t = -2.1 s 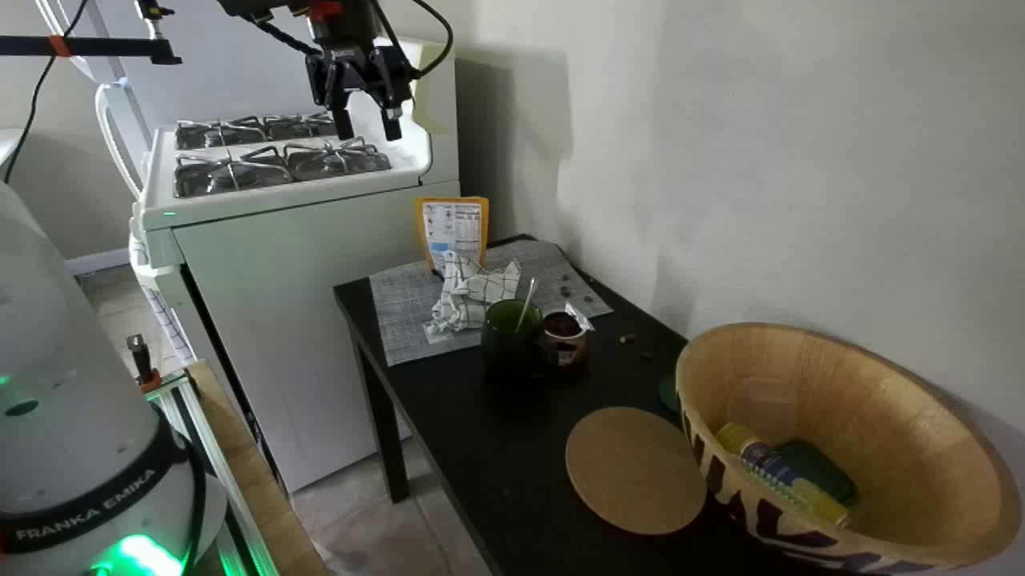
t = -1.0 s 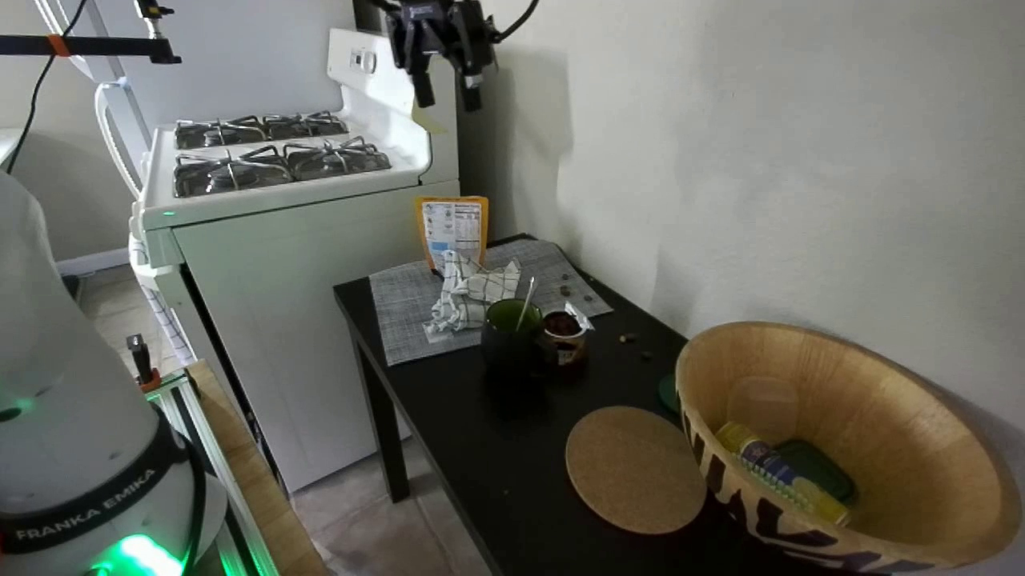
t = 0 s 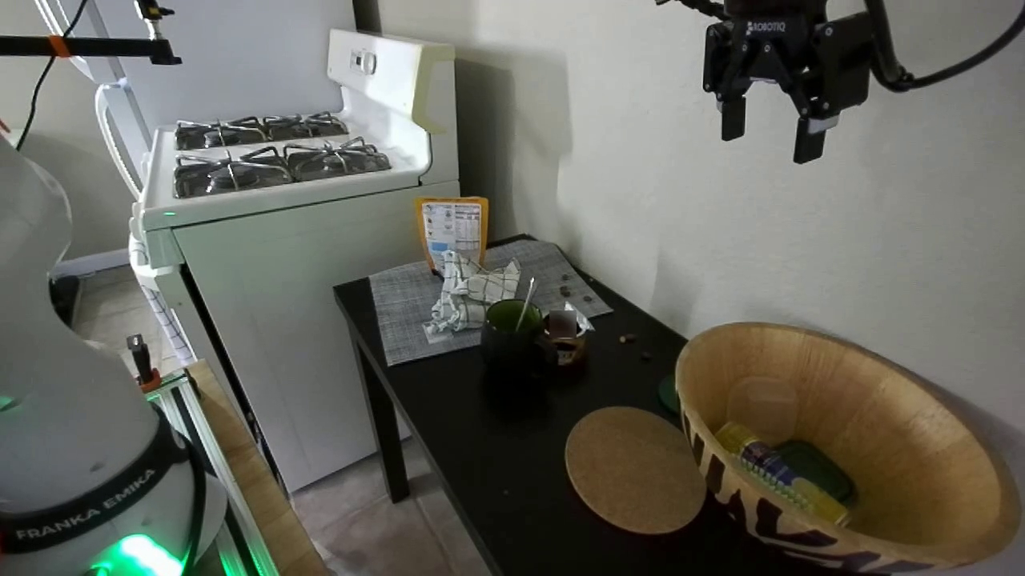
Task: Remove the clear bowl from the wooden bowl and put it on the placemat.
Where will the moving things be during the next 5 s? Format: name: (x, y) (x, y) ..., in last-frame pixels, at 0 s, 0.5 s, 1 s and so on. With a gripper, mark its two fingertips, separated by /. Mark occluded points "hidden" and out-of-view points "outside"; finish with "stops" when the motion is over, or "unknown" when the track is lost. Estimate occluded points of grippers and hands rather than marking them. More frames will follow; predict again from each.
clear plastic bowl: (762, 410) (762, 410) (762, 410) (762, 410) (762, 410) (762, 410) (762, 410) (762, 410) (763, 411) (768, 416) (780, 423)
gripper: (810, 159)/(738, 140) (813, 193)/(757, 158) (844, 380)/(787, 305) (913, 448)/(849, 366) (847, 439)/(813, 360) (822, 459)/(803, 393) (788, 419)/(772, 367) (761, 395)/(754, 368) (754, 387)/(754, 386) (755, 389)/(754, 384) (780, 405)/(767, 364)

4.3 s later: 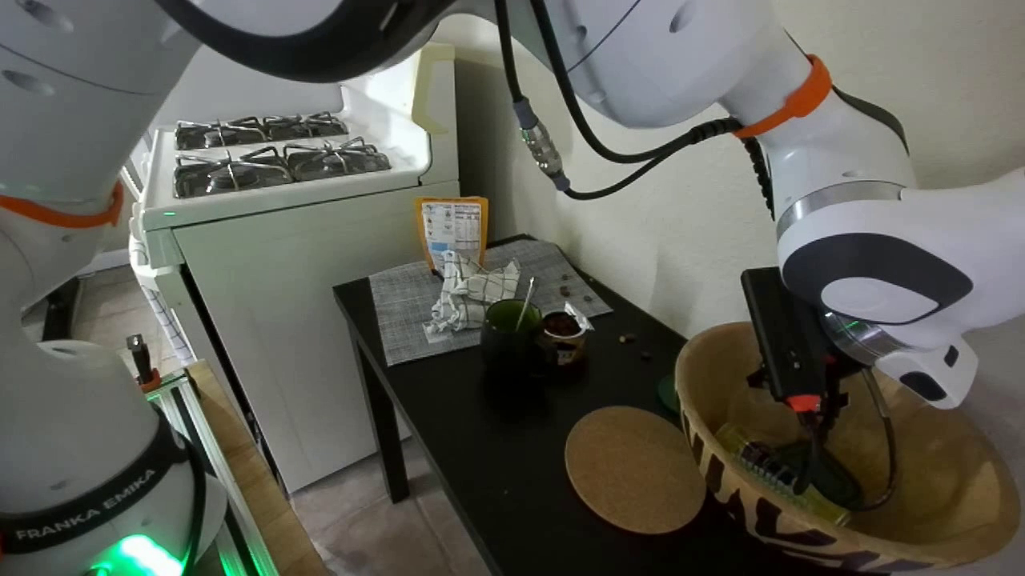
clear plastic bowl: (764, 414) (776, 421) (788, 427) (798, 432) (803, 435) (809, 444) (815, 451) stops
gripper: (754, 388)/(754, 386) (769, 399)/(760, 370) (803, 430)/(776, 365) (803, 455)/(770, 393) (810, 465)/(779, 405) (822, 473)/(805, 437) (814, 480)/(814, 480) (832, 411)/(831, 411) (798, 398)/(783, 378) (822, 451)/(773, 400) (827, 448)/(780, 404)

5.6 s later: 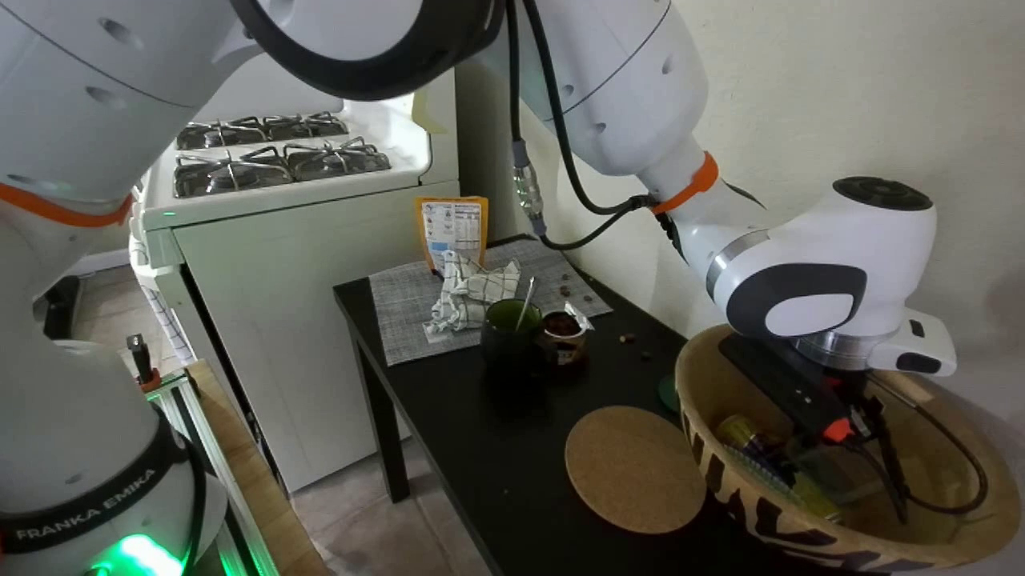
clear plastic bowl: (834, 466) (837, 432) (810, 357) (671, 310) (527, 300) (496, 280) (484, 280) (429, 290) (405, 308) (399, 321) (399, 322)
gripper: (809, 445)/(801, 437) (820, 410)/(815, 405) (791, 336)/(786, 331) (643, 294)/(639, 291) (499, 292)/(495, 290) (476, 277)/(471, 277) (466, 279)/(461, 279) (407, 292)/(402, 292) (385, 311)/(380, 312) (390, 306)/(382, 309) (421, 284)/(386, 296)

